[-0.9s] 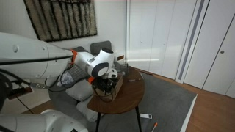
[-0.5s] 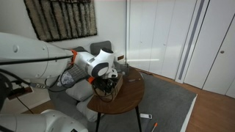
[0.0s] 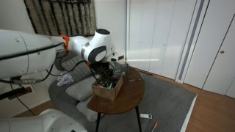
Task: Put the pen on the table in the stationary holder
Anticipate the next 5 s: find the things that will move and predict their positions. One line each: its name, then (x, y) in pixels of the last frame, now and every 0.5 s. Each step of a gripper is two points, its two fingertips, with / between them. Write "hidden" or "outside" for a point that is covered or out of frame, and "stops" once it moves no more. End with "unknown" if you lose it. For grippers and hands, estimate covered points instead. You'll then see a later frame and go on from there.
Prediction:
slim dark pen: (134, 80) (134, 80) (134, 80) (134, 80) (134, 80) (134, 80) (134, 80) (134, 80) (134, 80) (135, 79) (134, 67)
gripper: (109, 78)/(101, 72) (129, 72)/(123, 64) (138, 78)/(132, 70) (138, 79)/(133, 71) (136, 80)/(134, 73) (137, 80)/(135, 75) (138, 79)/(136, 74) (137, 82)/(135, 77) (137, 81)/(136, 78) (137, 80)/(137, 79) (142, 66)/(142, 66)

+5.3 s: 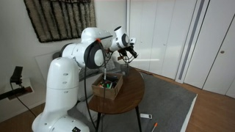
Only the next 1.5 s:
slim dark pen: (133, 59) (130, 60) (128, 60) (127, 61)
gripper: (136, 57)/(135, 57) (131, 56)/(130, 56) (130, 58)/(129, 58) (128, 59)/(126, 59)

